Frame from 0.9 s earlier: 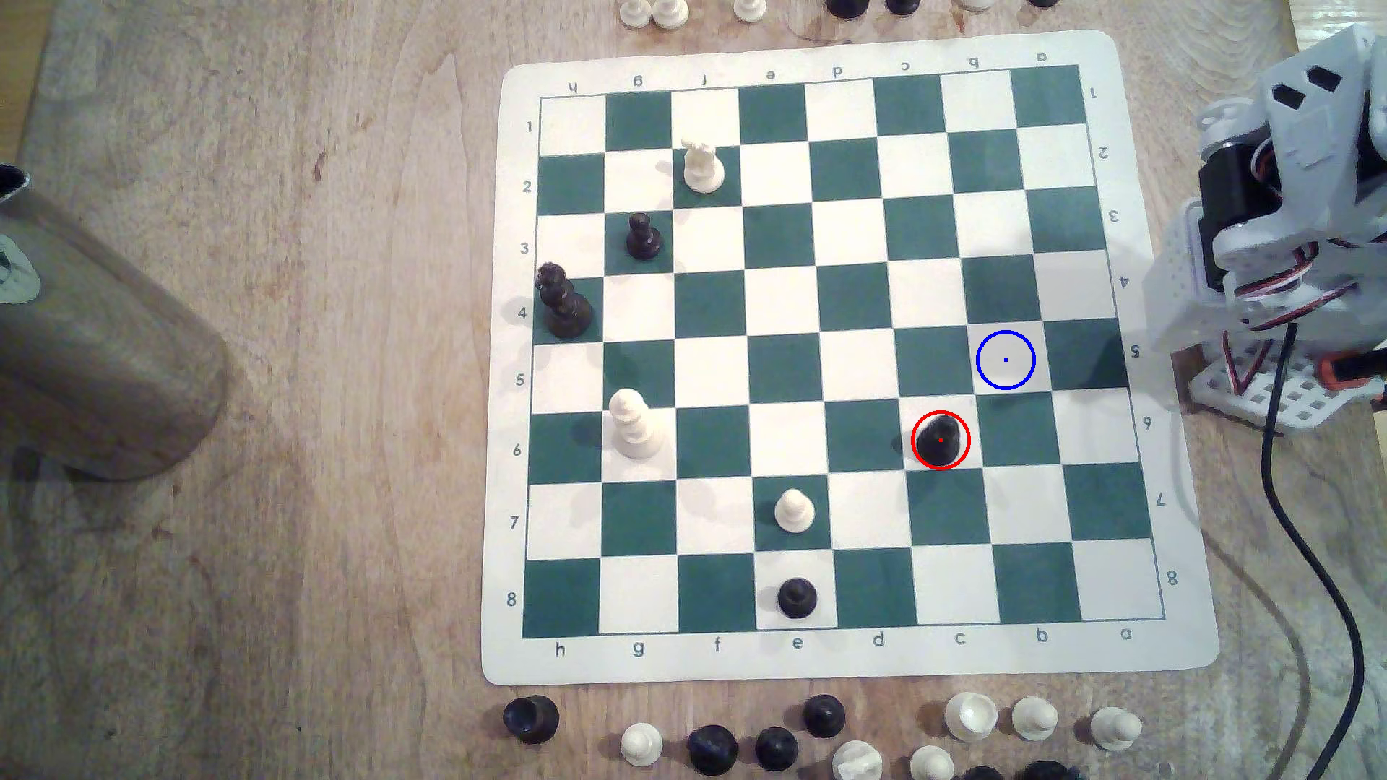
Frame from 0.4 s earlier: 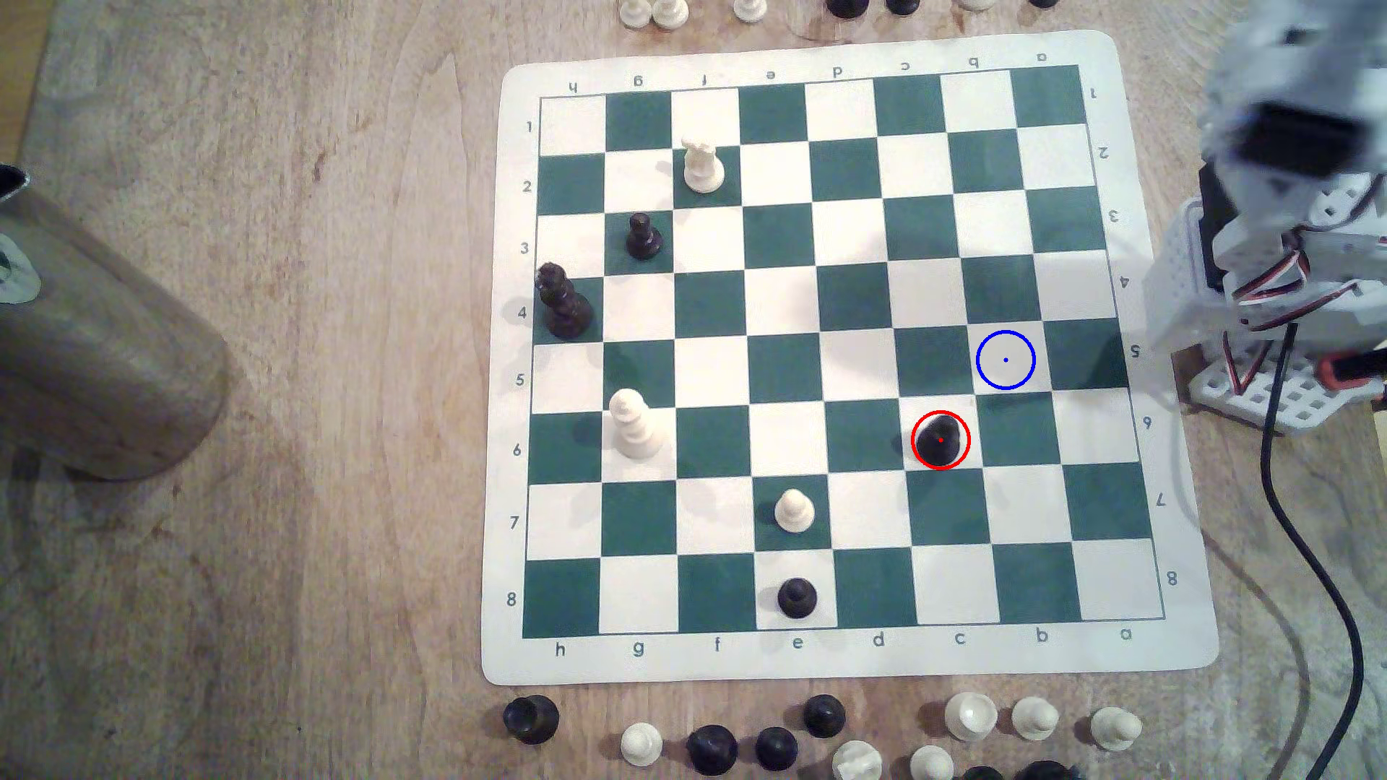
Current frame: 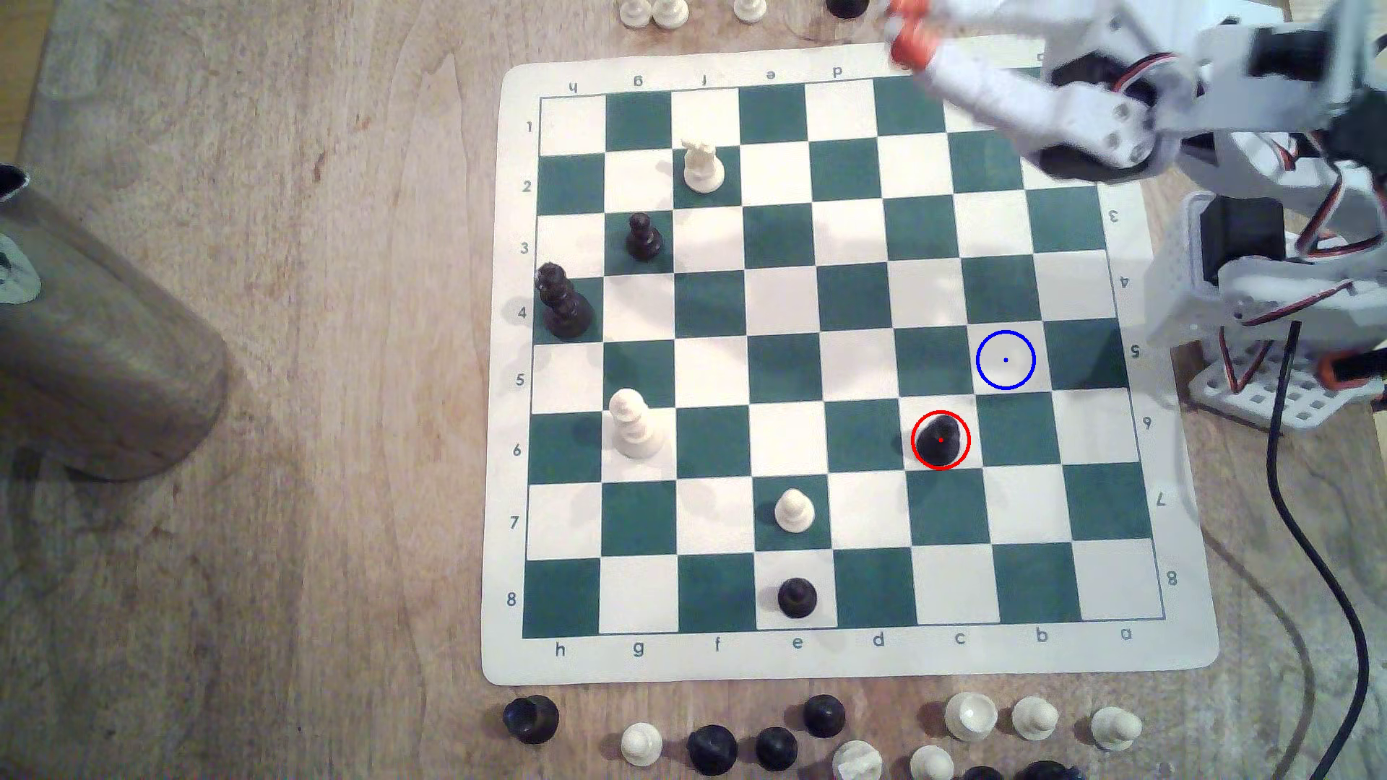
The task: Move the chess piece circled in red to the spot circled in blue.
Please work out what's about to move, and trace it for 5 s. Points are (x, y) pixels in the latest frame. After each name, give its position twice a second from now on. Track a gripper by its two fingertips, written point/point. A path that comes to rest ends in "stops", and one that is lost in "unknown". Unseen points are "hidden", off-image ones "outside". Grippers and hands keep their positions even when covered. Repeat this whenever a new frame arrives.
black chess piece: (936, 440) (936, 440) (936, 440) (936, 440) (936, 440) (936, 440) (936, 440) (951, 414) (974, 371) (989, 353) (998, 353)
gripper: (874, 29)/(874, 29) (928, 228)/(938, 266) (978, 362)/(1000, 404) (970, 398)/(991, 438) (951, 421)/(971, 459) (926, 431)/(943, 465) (922, 434)/(929, 447) (935, 408)/(942, 421) (960, 355)/(966, 368) (1002, 334)/(1008, 348) (1004, 337)/(1010, 350)

